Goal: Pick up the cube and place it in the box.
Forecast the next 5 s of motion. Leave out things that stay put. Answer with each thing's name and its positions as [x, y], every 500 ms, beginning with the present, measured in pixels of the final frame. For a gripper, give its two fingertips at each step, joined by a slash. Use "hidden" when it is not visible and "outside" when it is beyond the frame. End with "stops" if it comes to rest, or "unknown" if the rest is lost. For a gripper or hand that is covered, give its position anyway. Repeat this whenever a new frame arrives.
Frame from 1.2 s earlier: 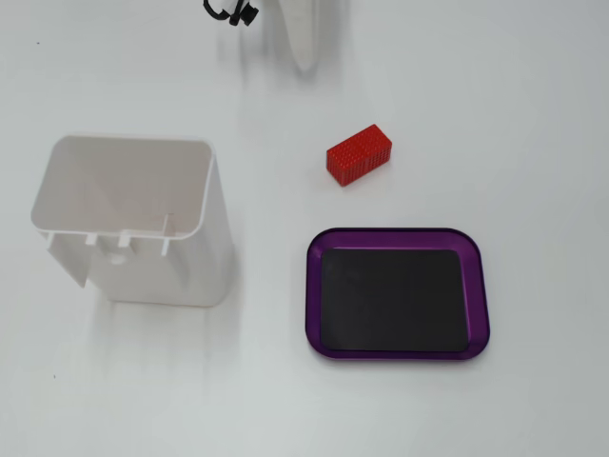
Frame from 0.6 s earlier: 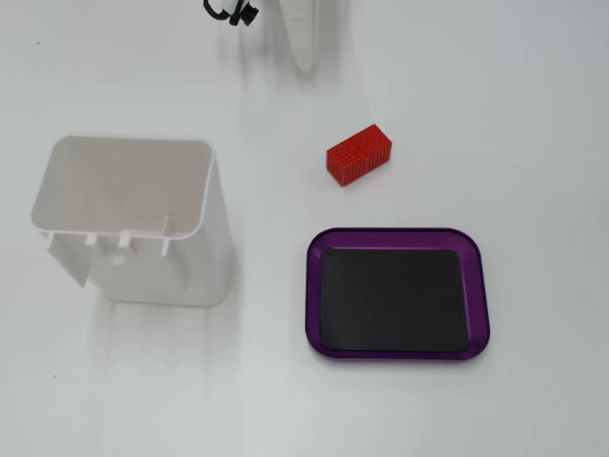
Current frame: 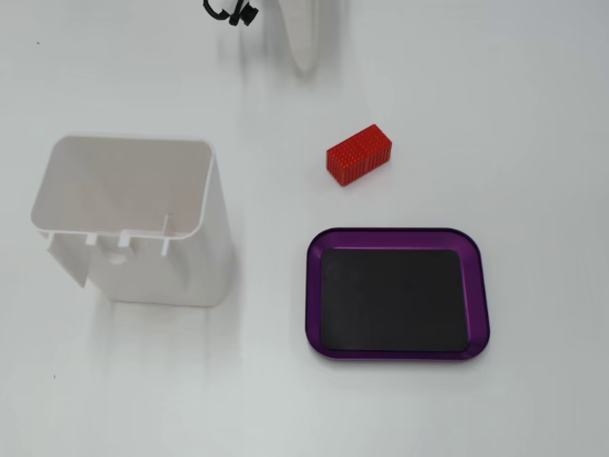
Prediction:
red studded block: [359, 155] [359, 155] [359, 155] [359, 155] [359, 155] [359, 155] [361, 105] [363, 42] [373, 64] [387, 143] [422, 167]
white robot gripper: [304, 69]/[304, 57] [320, 94]/[308, 68] [335, 119]/[312, 79] [350, 145]/[316, 89] [376, 161]/[332, 113] [380, 177]/[337, 131] [378, 128]/[347, 91] [378, 62]/[360, 37] [383, 84]/[372, 62] [391, 164]/[382, 139] [426, 189]/[416, 164]

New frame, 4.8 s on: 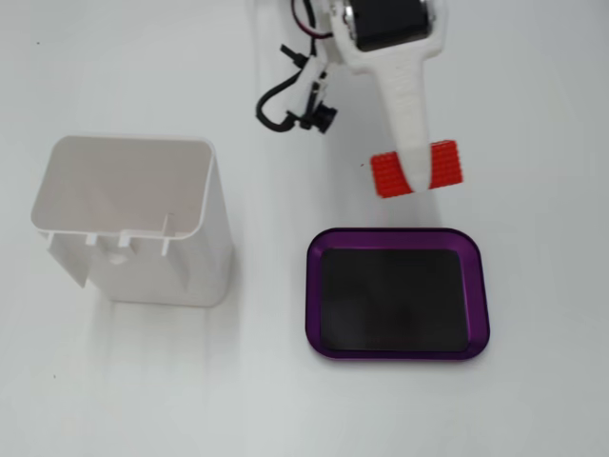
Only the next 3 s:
red studded block: [417, 169] [420, 192] [389, 301] stops
white robot gripper: [420, 191]/[410, 166] [430, 188]/[419, 159] [421, 188]/[406, 146] outside outside outside [330, 73]/[327, 61]

